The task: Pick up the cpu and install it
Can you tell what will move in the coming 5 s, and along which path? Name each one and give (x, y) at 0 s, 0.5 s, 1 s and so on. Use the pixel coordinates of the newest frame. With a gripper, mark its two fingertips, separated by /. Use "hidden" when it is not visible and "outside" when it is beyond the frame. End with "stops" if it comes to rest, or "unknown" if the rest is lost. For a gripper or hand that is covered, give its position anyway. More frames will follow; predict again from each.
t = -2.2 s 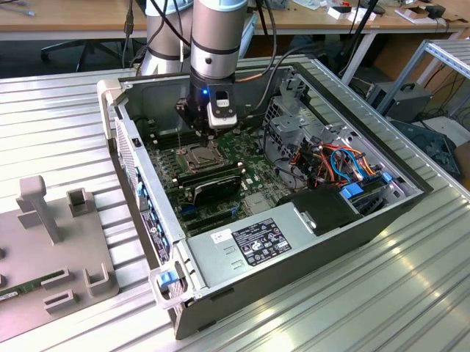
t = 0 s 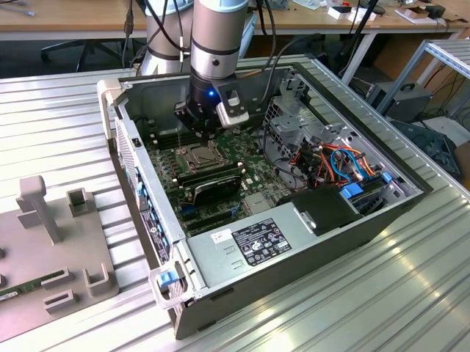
gripper: (205, 143)/(205, 143) (205, 143)/(205, 143) (205, 142)/(204, 142) (204, 142)/(204, 142) (204, 142)/(204, 142) (204, 142)/(204, 142) (204, 142)/(204, 142) (202, 143)/(201, 143) (198, 144)/(197, 144) (192, 145)/(192, 145) (186, 146)/(186, 146)

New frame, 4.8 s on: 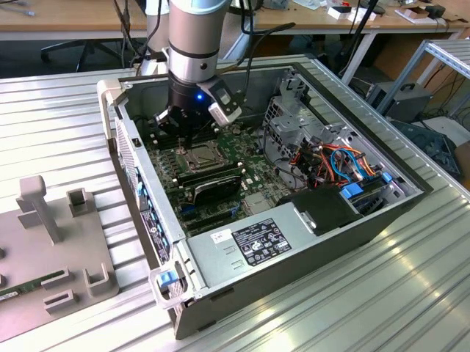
gripper: (188, 146)/(188, 146) (183, 147)/(183, 147) (181, 147)/(181, 148) (181, 147)/(180, 147) (181, 145)/(181, 145) (179, 145)/(179, 145) (178, 145)/(178, 145) (178, 143)/(178, 143) (179, 140)/(179, 140) (178, 138)/(178, 138) (176, 136)/(176, 136)

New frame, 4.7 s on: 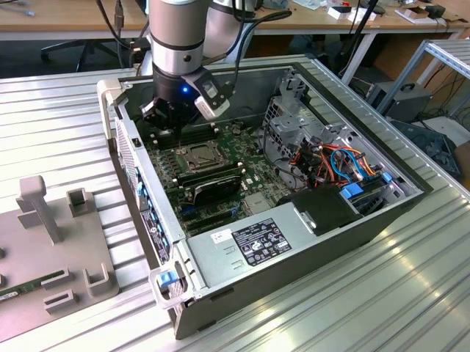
thin metal CPU socket lever: (179, 138) (179, 138) (179, 138) (180, 138) (180, 137) (180, 137) (183, 137) (190, 137) stops
gripper: (177, 137)/(177, 137) (176, 136)/(176, 136) (176, 135)/(176, 136) (176, 135)/(176, 135) (175, 131)/(175, 131) (175, 131)/(175, 131) (178, 130)/(178, 130) (184, 129)/(184, 129) (186, 129)/(186, 129) (187, 130)/(187, 130) (191, 132)/(190, 132)

